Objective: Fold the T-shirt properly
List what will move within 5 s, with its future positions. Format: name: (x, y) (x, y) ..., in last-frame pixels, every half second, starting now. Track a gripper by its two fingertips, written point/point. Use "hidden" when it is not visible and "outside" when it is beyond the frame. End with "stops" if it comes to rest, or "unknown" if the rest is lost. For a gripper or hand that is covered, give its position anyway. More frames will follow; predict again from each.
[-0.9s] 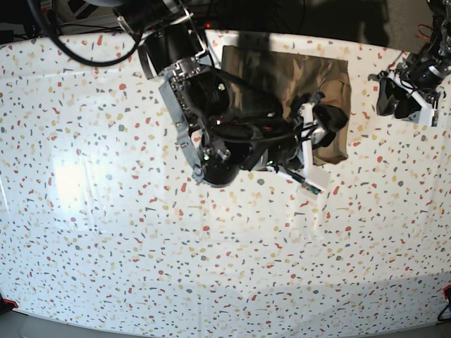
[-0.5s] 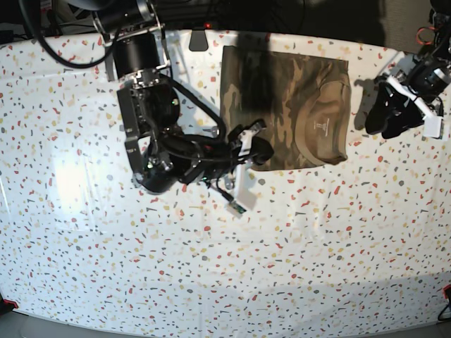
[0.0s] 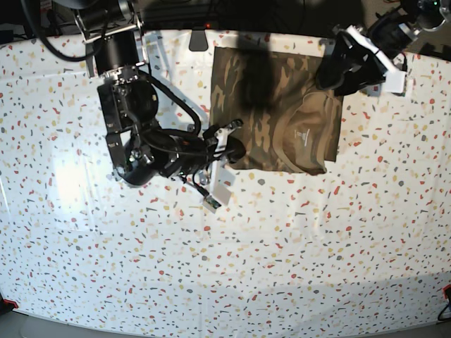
camouflage T-shirt: (277, 111) (280, 110) (284, 110) (288, 112) (291, 121) (295, 131) (297, 134) stops
robot's left gripper: (334, 89)/(320, 81) (311, 87)/(295, 79) (332, 102)/(316, 98) (334, 116)/(318, 110) (332, 155)/(318, 149) (341, 192)/(326, 185) (369, 148)/(354, 141) (368, 116)/(353, 112) (356, 128)/(342, 125) (358, 139)/(344, 135) (398, 126)/(384, 124)
robot's right gripper: (256, 159)/(255, 160) (287, 125)/(287, 125) (265, 163)/(264, 164) (242, 126)/(242, 126) (255, 91)/(255, 91) (269, 80)/(268, 81) (219, 118)/(218, 119) (223, 131)/(223, 131) (270, 111)/(270, 112) (272, 93)/(272, 94) (247, 100)/(247, 100)

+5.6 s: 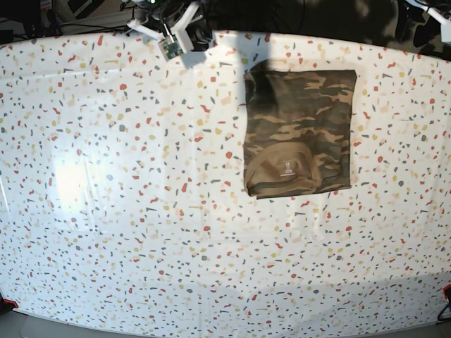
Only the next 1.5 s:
robot's left gripper: (414, 45)/(400, 42) (412, 25)/(397, 22) outside outside
robot's right gripper: (228, 32)/(227, 32) (165, 43)/(164, 44) outside outside

